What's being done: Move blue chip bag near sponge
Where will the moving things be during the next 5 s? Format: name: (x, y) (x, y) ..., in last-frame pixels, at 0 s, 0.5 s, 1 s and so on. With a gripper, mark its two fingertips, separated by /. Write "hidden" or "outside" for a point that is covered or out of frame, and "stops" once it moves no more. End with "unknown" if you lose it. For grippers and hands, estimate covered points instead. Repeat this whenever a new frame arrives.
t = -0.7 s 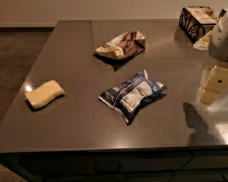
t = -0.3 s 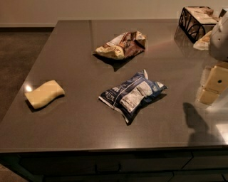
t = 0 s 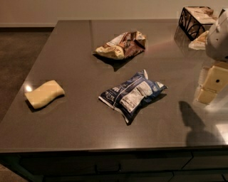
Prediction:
blue chip bag: (132, 95) (132, 95) (132, 95) (132, 95) (131, 96) (129, 98) (128, 99) (112, 98) (91, 98) (74, 98) (68, 95)
robot gripper: (189, 46)/(198, 106) (167, 52)/(185, 105) (152, 59)/(176, 107) (142, 68)/(169, 111) (136, 73)/(161, 112) (132, 79)/(150, 110) (130, 89)/(139, 104) (118, 89)/(124, 98) (99, 89)/(103, 96) (82, 89)/(85, 96) (76, 88)/(78, 95)

